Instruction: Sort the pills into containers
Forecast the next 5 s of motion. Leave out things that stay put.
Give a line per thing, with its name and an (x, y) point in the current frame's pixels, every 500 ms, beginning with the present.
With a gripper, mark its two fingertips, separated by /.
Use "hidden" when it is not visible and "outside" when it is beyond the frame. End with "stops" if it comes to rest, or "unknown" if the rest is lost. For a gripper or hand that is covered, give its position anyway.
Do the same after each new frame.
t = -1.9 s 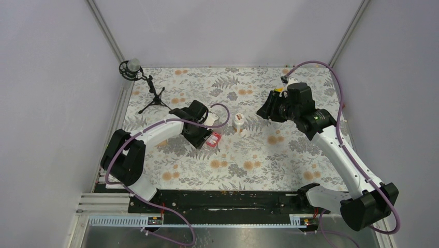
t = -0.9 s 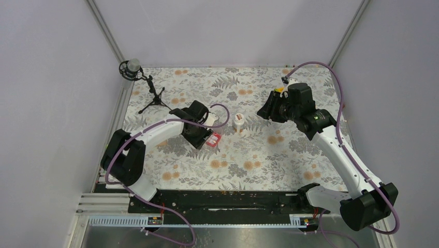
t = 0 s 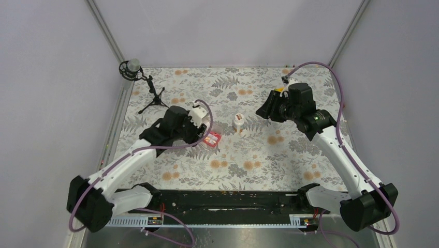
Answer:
white-capped pill bottle with dark label: hidden hidden hidden (220, 112) (221, 113) (222, 113) (224, 113) (227, 112) (229, 112) stops
robot's left gripper: (196, 130)/(203, 137) (191, 98)/(201, 105) (208, 99)/(216, 108) (222, 111)/(226, 121) (225, 113)/(228, 123) (225, 114)/(229, 123) (227, 113)/(231, 122) (229, 113)/(232, 121) (232, 113)/(235, 120) (236, 113)/(239, 119) (237, 111)/(240, 117)
robot's right gripper: (257, 112)/(265, 113) (250, 108)/(256, 109) (243, 103)/(248, 103) (231, 102)/(235, 100) (228, 102)/(232, 100) (228, 103)/(233, 101) (228, 102)/(233, 99) (228, 102)/(233, 99) (228, 101)/(234, 98) (230, 99)/(238, 95) (228, 104)/(239, 99)

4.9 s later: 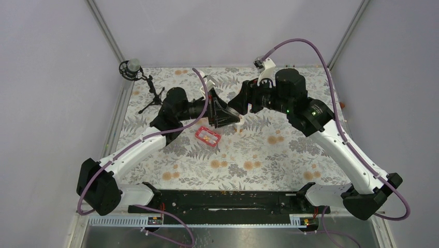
robot's right gripper: (228, 103)/(239, 98) (225, 107)/(239, 103) (229, 103)/(240, 101) (229, 100)/(237, 98) (230, 100)/(235, 98) (231, 102)/(235, 99) (229, 103)/(233, 103) (230, 108)/(234, 104) (229, 117)/(237, 110) (232, 110)/(240, 101) (230, 108)/(238, 102)

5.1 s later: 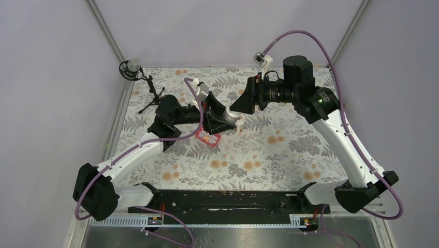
robot's left gripper: (236, 116)/(237, 125) (237, 116)/(237, 125) (237, 116)/(237, 125) (237, 116)/(237, 126) (237, 119)/(237, 128) (240, 126)/(236, 134) (236, 117)/(237, 126) (227, 106)/(233, 116) (231, 115)/(235, 125) (234, 122)/(236, 133) (229, 117)/(233, 126)
robot's right gripper: (230, 108)/(238, 102) (232, 105)/(238, 100) (233, 104)/(238, 100) (233, 106)/(239, 102) (234, 111)/(238, 106) (237, 119)/(239, 111) (231, 108)/(236, 104) (219, 104)/(236, 102) (230, 111)/(241, 104) (233, 118)/(237, 114) (225, 106)/(237, 108)

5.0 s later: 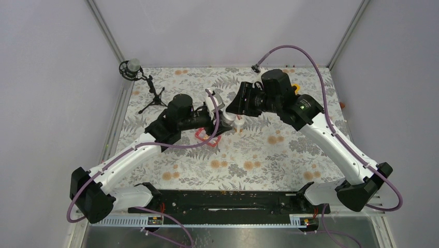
white-capped pill bottle with dark label: (227, 119) (230, 123) (232, 127) (235, 131) (232, 132) (231, 132) (230, 123) (232, 124) (233, 125) (234, 128) (233, 130)
robot's left gripper: (228, 117)/(232, 127) (233, 125)/(235, 135) (236, 132)/(236, 143) (236, 133)/(236, 143) (236, 132)/(236, 143) (236, 132)/(236, 143) (231, 122)/(234, 132) (233, 125)/(235, 136) (234, 128)/(235, 139) (235, 127)/(235, 138) (238, 131)/(237, 142)
robot's right gripper: (227, 108)/(236, 110) (230, 112)/(243, 107) (234, 125)/(245, 115) (234, 111)/(250, 107) (234, 123)/(243, 113) (234, 127)/(238, 122) (228, 113)/(239, 112) (232, 119)/(245, 108) (230, 115)/(243, 110) (239, 105)/(253, 103) (234, 124)/(241, 116)

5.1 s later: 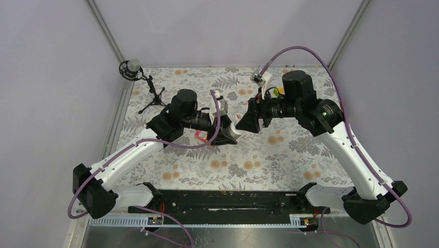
white-capped pill bottle with dark label: (233, 131) (232, 129) (229, 124) (233, 124) (267, 125) (266, 130) stops
robot's left gripper: (238, 131)/(238, 141) (237, 127)/(238, 138) (233, 120)/(236, 130) (230, 114)/(237, 132) (205, 104)/(223, 114) (190, 112)/(209, 112) (184, 114)/(202, 111) (190, 118)/(207, 116) (215, 110)/(226, 109) (232, 118)/(237, 117) (234, 116)/(237, 115)
robot's right gripper: (236, 126)/(243, 117) (235, 122)/(240, 118) (227, 112)/(241, 111) (224, 119)/(234, 117) (265, 115)/(277, 116) (261, 123)/(272, 125) (259, 126)/(273, 128) (256, 116)/(272, 119) (245, 113)/(255, 118) (242, 118)/(247, 121) (242, 118)/(247, 121)

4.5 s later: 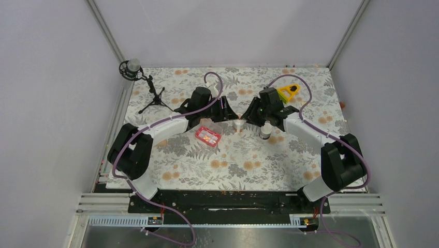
small pill bottle with orange label: (239, 123) (238, 123) (238, 123) (238, 122) (238, 119) (237, 116) (237, 113) (238, 110) (240, 106) stops
robot's left gripper: (232, 118)/(237, 117) (234, 116)/(237, 115) (235, 116)/(236, 116) (235, 116)/(237, 115) (236, 114)/(236, 114) (235, 112)/(236, 112) (234, 110)/(235, 110) (234, 115)/(238, 112) (231, 116)/(237, 112) (228, 111)/(234, 108) (223, 112)/(230, 109)
robot's right gripper: (242, 118)/(247, 121) (242, 118)/(247, 121) (241, 118)/(246, 120) (242, 115)/(246, 117) (242, 114)/(243, 115) (241, 112)/(242, 112) (239, 110)/(240, 111) (239, 107)/(242, 108) (237, 100)/(244, 103) (240, 101)/(247, 104) (242, 99)/(251, 103)

